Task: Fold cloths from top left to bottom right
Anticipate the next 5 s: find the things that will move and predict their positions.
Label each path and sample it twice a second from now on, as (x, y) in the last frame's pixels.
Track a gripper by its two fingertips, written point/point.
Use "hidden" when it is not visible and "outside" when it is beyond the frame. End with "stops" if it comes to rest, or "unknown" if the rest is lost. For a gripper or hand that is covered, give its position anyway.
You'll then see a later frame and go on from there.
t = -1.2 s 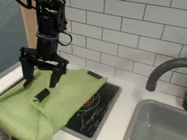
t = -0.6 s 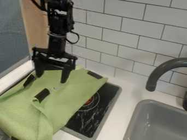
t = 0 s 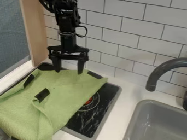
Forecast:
green cloth with black tabs: (46, 100) (46, 100) (46, 100) (47, 100) (48, 100) (48, 100) (48, 99) (46, 100) (41, 104) (38, 106) (37, 106)
black robot gripper: (58, 72)/(79, 74) (75, 74)/(96, 75) (88, 75)/(108, 77) (93, 78)/(108, 80) (98, 80)/(108, 83) (101, 79)/(107, 81) (102, 74)/(107, 75) (89, 70)/(95, 71) (61, 83)/(68, 84) (44, 99)/(52, 100) (37, 107)/(52, 108)

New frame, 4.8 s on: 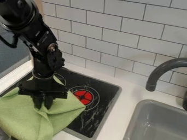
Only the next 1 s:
black robot gripper: (39, 109)/(48, 109) (34, 105)/(57, 107) (28, 87)/(56, 91)

